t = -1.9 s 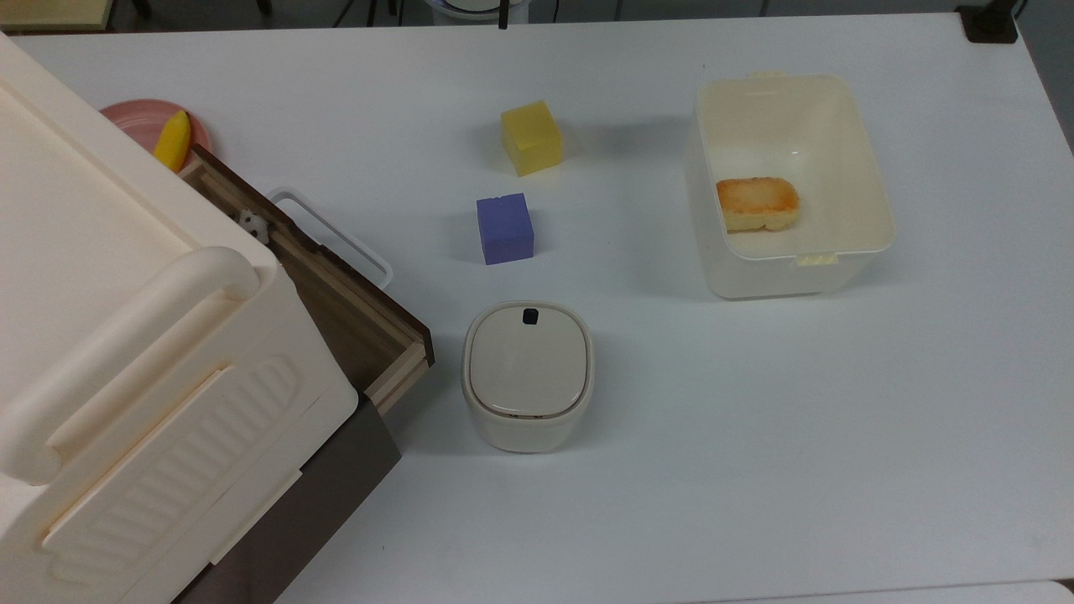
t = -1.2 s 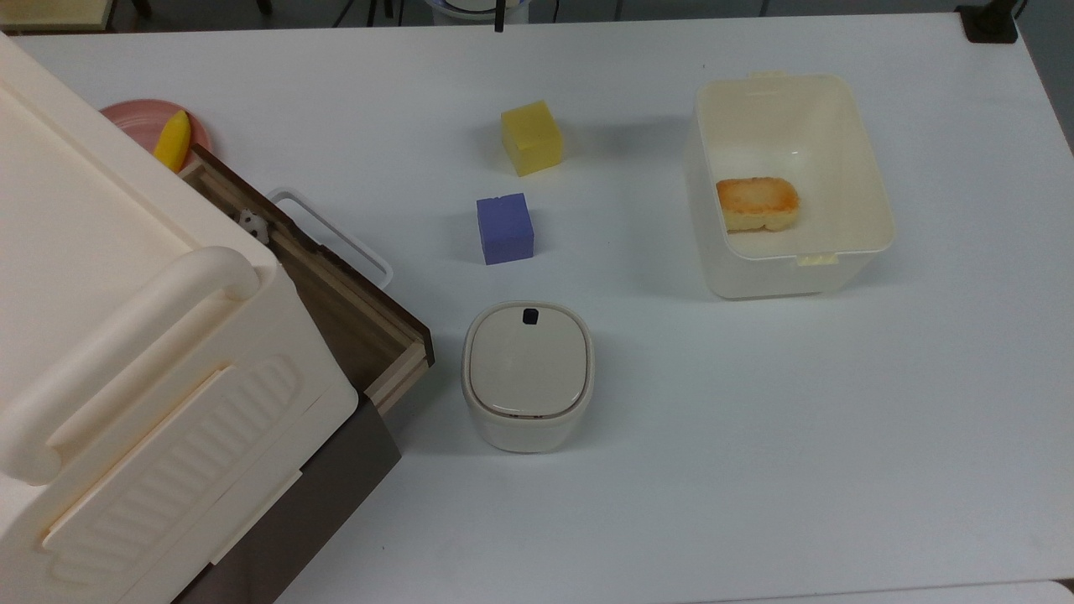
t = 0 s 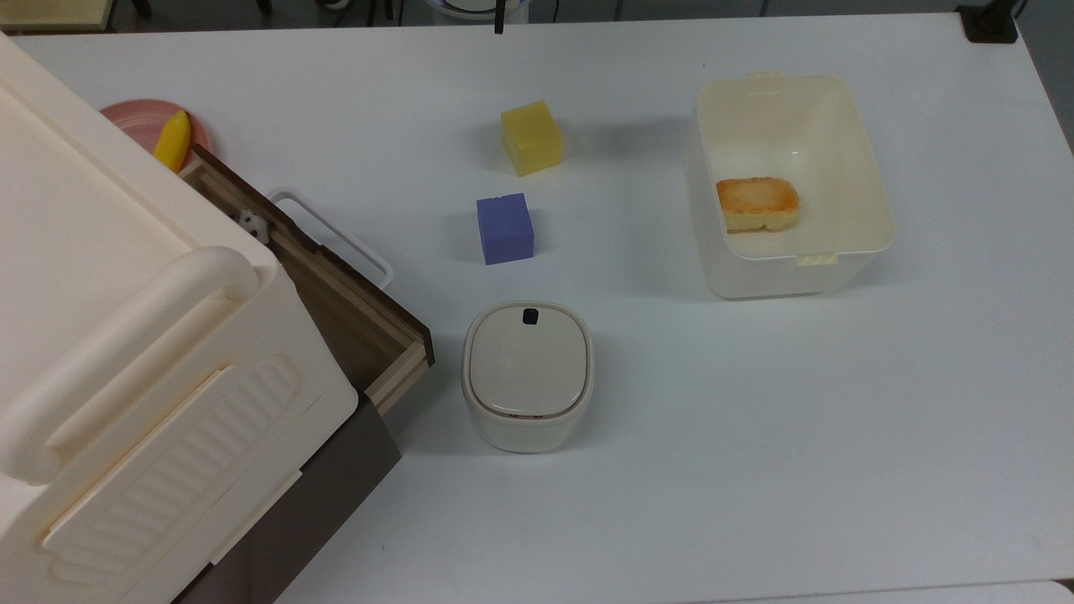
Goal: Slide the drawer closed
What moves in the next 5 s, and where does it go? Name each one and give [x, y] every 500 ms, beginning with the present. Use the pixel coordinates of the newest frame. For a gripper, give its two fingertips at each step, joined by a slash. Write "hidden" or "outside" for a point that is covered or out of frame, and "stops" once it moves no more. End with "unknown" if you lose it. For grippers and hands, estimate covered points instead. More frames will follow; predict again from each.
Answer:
gripper: [398, 19]/[495, 30] [398, 20]/[495, 31] [386, 22]/[484, 32] [381, 24]/[480, 30] [384, 20]/[481, 33] [386, 16]/[479, 39] [400, 33]/[466, 47] [434, 46]/[435, 46] [429, 76]/[430, 76] [410, 133]/[410, 133] [380, 213]/[380, 213]

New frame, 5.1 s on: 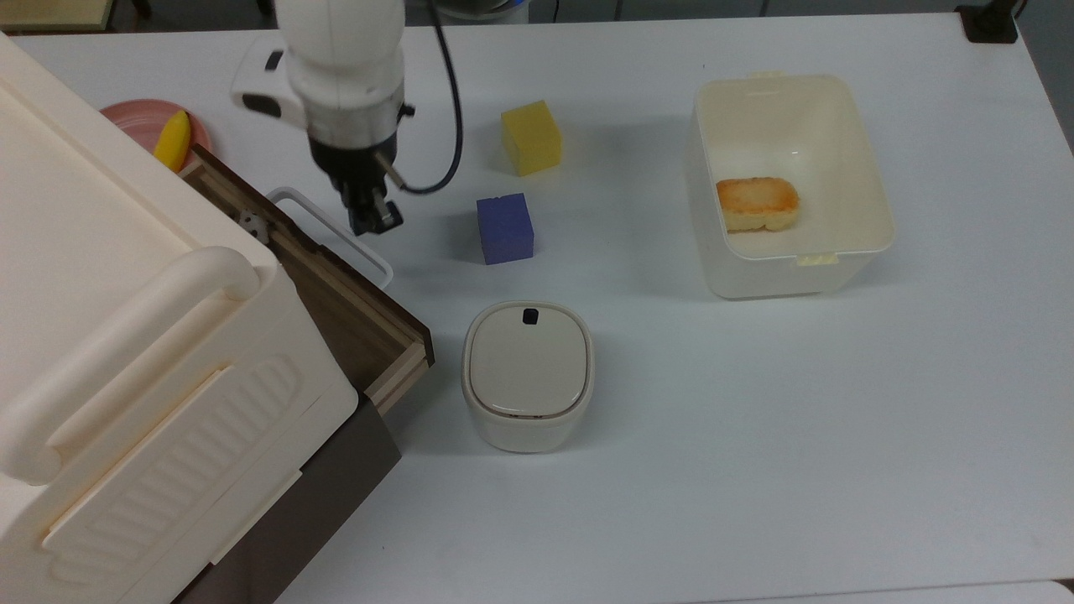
wooden drawer with white handle: [260, 307] [255, 310] [252, 314] [246, 318] [235, 328] [220, 341] [212, 347] [202, 355] [197, 360] [190, 365] [187, 369]
gripper: [366, 237]/[366, 237] [361, 250]/[361, 251] [356, 250]/[356, 251] [346, 250]/[346, 251] [335, 255]/[336, 256] [317, 263]/[318, 263] [308, 265]/[308, 266] [290, 264]/[290, 264] [283, 267]/[283, 267] [277, 269]/[277, 269] [271, 273]/[271, 273]

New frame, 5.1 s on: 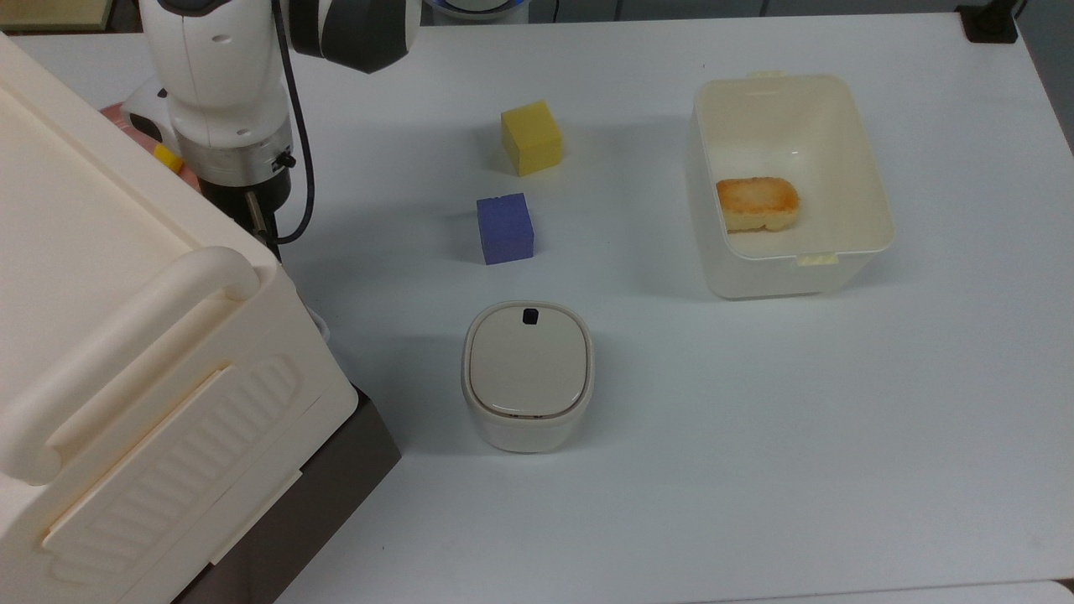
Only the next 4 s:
gripper: [271, 273]/[271, 273] [270, 272]/[270, 275] [314, 252]/[320, 260] [419, 119]/[470, 138] [406, 30]/[502, 31] [412, 20]/[506, 18] [420, 31]/[515, 27] [444, 41]/[538, 30] [445, 36]/[542, 35]

